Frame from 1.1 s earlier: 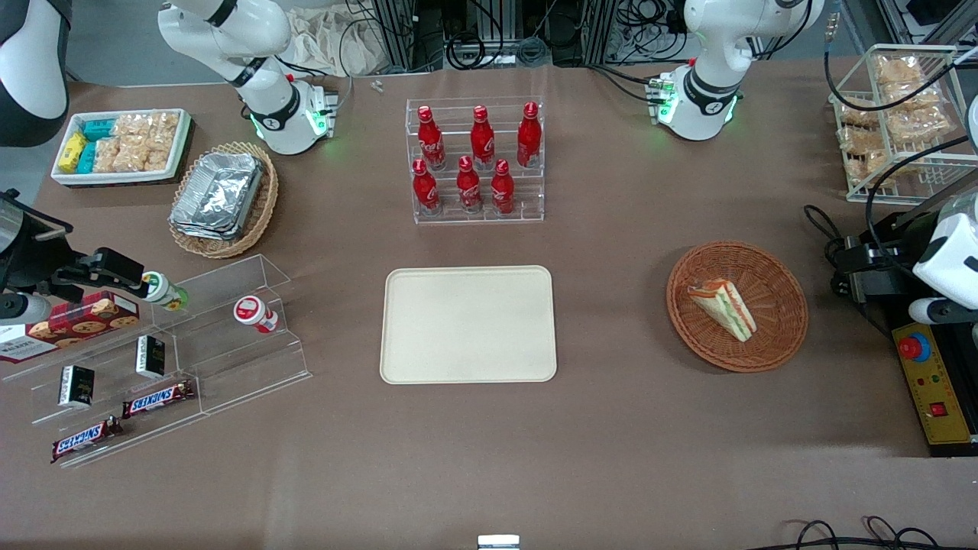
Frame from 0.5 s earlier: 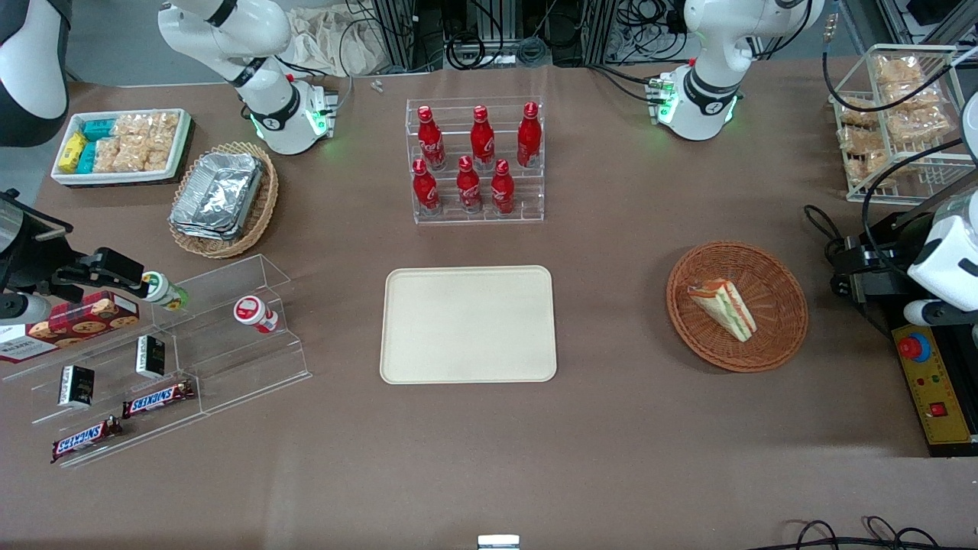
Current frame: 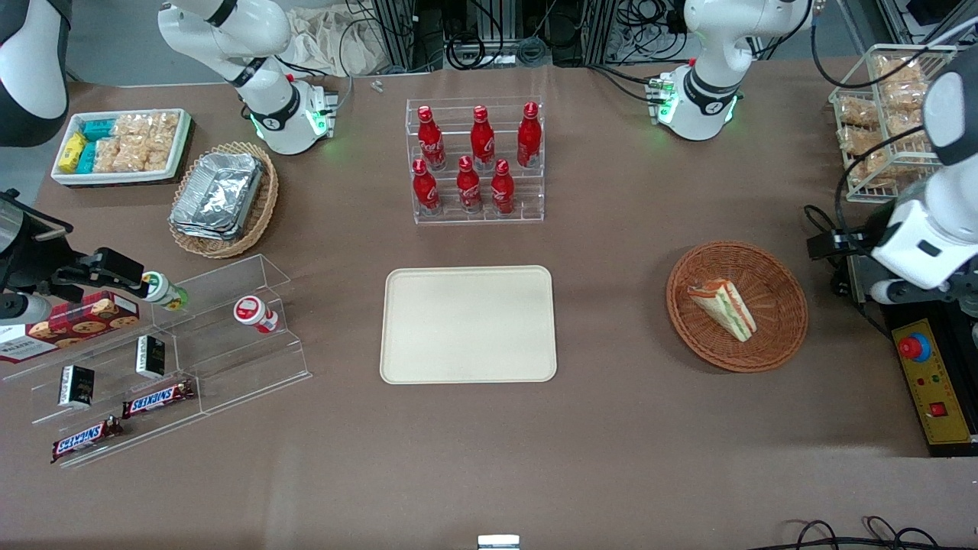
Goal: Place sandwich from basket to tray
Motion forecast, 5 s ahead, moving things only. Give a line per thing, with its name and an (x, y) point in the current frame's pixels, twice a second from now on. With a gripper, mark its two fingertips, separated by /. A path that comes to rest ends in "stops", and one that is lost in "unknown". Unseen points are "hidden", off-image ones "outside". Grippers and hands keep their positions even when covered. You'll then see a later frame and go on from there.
wrapped triangular sandwich: (726, 309) (726, 309) (726, 309) (726, 309) (727, 307) (731, 299) (713, 291) (657, 287) (603, 295) (557, 313) (534, 320)
gripper: (815, 256)/(875, 249) (765, 268)/(817, 254) (719, 285)/(762, 267) (712, 291)/(750, 271) (707, 299)/(735, 283) (726, 288)/(733, 284) (719, 277)/(726, 273) (650, 265)/(658, 264) (579, 268)/(586, 267) (537, 289)/(544, 289) (528, 300)/(535, 301)

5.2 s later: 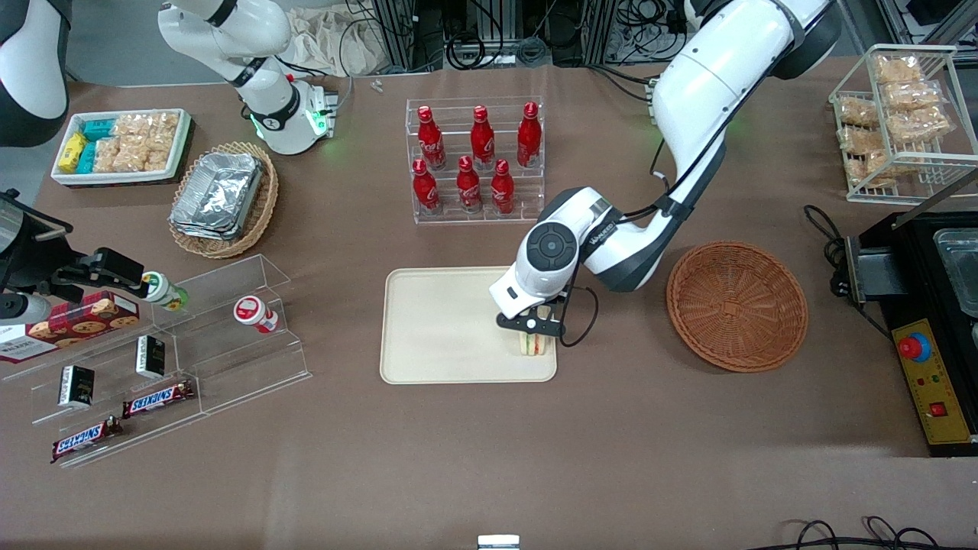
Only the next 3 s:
gripper: (529, 301)/(535, 302) (521, 299)/(541, 302) (559, 295)/(606, 293) (643, 276)/(698, 271) (742, 257)/(802, 253) (814, 237)/(878, 234) (824, 237)/(887, 232)

